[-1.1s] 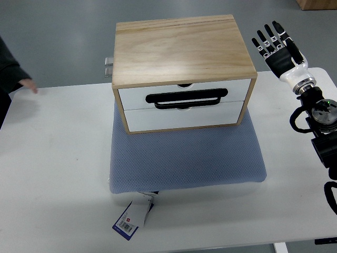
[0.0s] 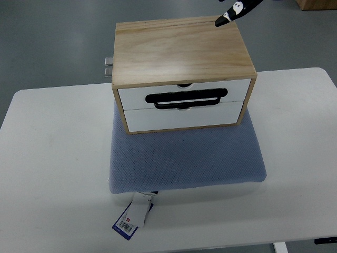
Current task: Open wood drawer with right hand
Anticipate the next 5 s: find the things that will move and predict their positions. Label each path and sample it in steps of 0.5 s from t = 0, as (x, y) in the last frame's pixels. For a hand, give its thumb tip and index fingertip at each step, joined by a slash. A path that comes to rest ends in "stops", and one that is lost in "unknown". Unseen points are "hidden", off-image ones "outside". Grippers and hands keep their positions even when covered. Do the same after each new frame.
white-front wooden drawer with black handle: (185, 95) (185, 95) (185, 95) (185, 99) (186, 103) (186, 107) (188, 111) stops
right robot hand: (216, 25)/(220, 1) (174, 80)/(139, 34) (149, 130)/(125, 92) (162, 138)/(136, 103) (175, 146)/(147, 114) (189, 154)/(157, 125) (189, 169)/(153, 138) (182, 159)/(140, 125) (166, 133)/(122, 93) outside (302, 6)/(298, 3)

